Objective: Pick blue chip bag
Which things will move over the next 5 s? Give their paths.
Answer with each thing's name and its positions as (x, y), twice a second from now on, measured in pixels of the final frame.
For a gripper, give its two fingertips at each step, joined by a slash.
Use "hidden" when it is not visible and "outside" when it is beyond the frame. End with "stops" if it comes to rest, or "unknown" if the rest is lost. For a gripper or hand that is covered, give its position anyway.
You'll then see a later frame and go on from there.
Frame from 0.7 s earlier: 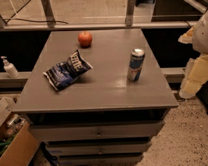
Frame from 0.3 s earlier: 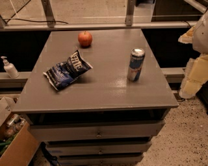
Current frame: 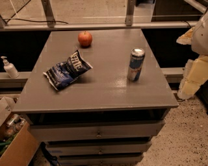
robot gripper: (181, 96)/(177, 41) (170, 108)/(168, 55) (156, 118)/(155, 66) (145, 124)/(144, 72) (143, 124)/(142, 71) (138, 124)/(138, 73) (123, 117)/(126, 71) (107, 107)/(115, 66) (97, 102)/(109, 65) (89, 98)/(105, 64) (79, 87)/(100, 57)

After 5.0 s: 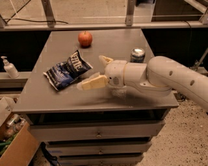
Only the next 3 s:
blue chip bag: (67, 71) (67, 71) (65, 71) (63, 73) (62, 73) (62, 72) (60, 70)
robot gripper: (79, 87)/(100, 57) (71, 82)/(94, 55) (68, 77)/(87, 56) (66, 73)/(80, 58) (69, 69)/(77, 60) (73, 65)/(77, 61) (74, 62)/(78, 58)

